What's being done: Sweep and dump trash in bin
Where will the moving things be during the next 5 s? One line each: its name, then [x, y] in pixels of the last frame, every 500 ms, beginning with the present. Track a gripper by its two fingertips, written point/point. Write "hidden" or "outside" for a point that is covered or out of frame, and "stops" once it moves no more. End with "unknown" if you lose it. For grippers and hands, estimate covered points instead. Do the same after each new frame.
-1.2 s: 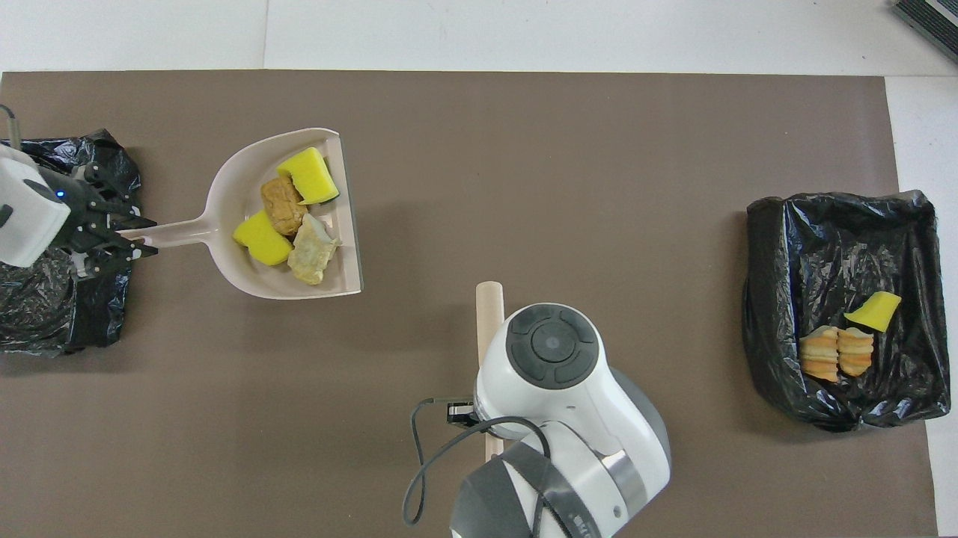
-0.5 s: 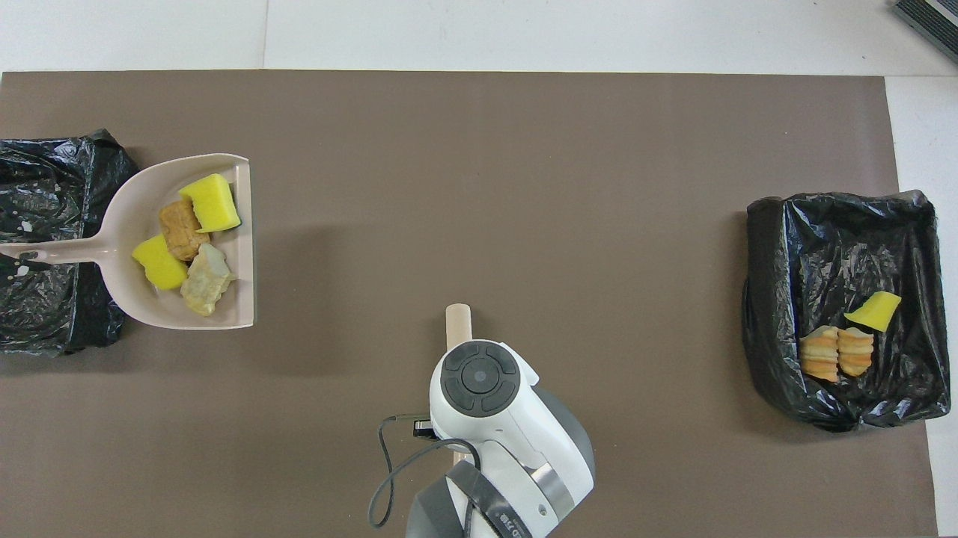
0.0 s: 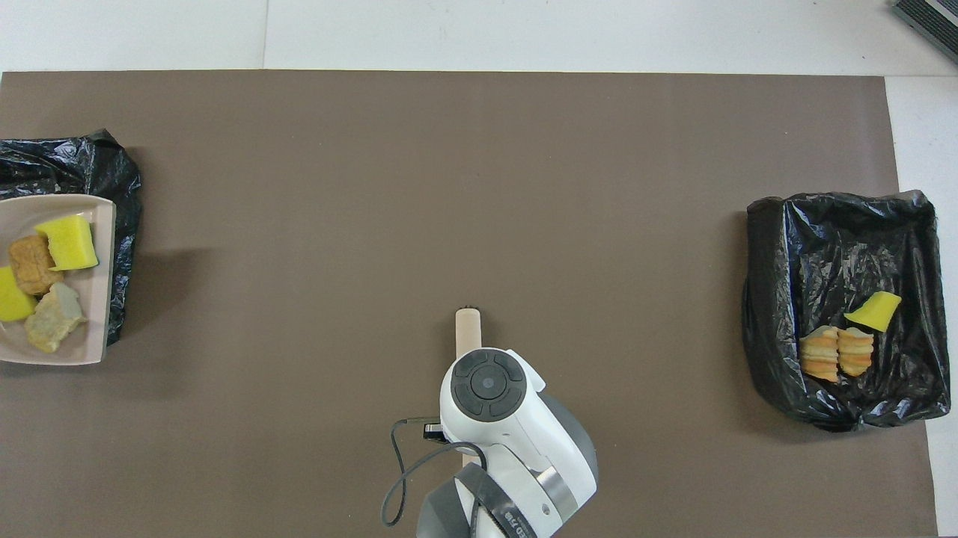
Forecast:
beige dustpan: [33, 279] [18, 253] [7, 232] hidden hidden [6, 212] [128, 193] [232, 173] [292, 173] [388, 180] [455, 201]
notched yellow sponge piece: [67, 242] [41, 216] [9, 201] [34, 199] [32, 199] [31, 199] hidden hidden hidden [31, 199] [31, 199]
yellow sponge chunk: [10, 296] [2, 277] hidden hidden hidden hidden hidden hidden hidden hidden hidden
brown bread piece: [33, 263] [11, 237] hidden [15, 223] [9, 219] [9, 218] [9, 218] [9, 218] hidden [9, 218] [9, 218]
pale bread piece: [54, 317] [26, 288] [5, 278] [19, 275] [13, 268] [12, 267] [12, 267] [12, 267] hidden [12, 267] [12, 267]
robot's left gripper: outside outside outside outside outside outside outside [165, 243]/[149, 229] [330, 250]/[310, 247] [447, 268]/[427, 269] [468, 279]/[448, 282]
robot's right gripper: [482, 438]/[459, 438] [498, 416]/[440, 415] [583, 311]/[524, 302] [692, 266]/[630, 254] [819, 252]/[743, 244] [934, 249]/[845, 236] outside/[897, 238] outside/[925, 246] [937, 290]/[850, 285] [957, 253]/[872, 243] [956, 253]/[870, 243]

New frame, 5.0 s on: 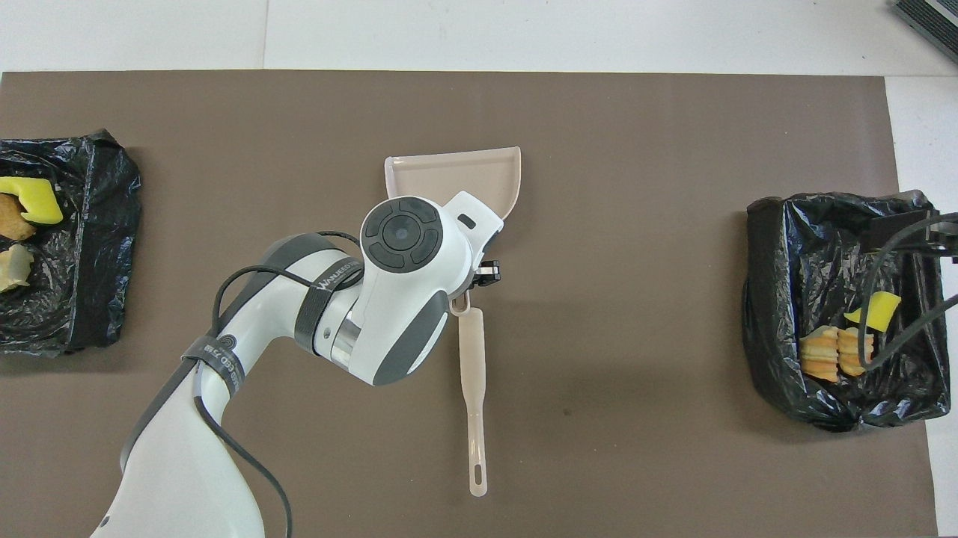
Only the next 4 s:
robot's left gripper: [468, 280]/[449, 282] [476, 271]/[430, 278] [412, 235]/[356, 247] [290, 223]/[231, 226] [179, 233]/[112, 230] [130, 254]/[53, 246] [94, 274]/[12, 263] [86, 279]/[2, 267] [85, 278]/[0, 268]
robot's right gripper: [955, 253]/[870, 243] [949, 255]/[865, 246] [955, 257]/[872, 247] [946, 256]/[862, 247] [948, 256]/[865, 247] [940, 269]/[857, 273] stops

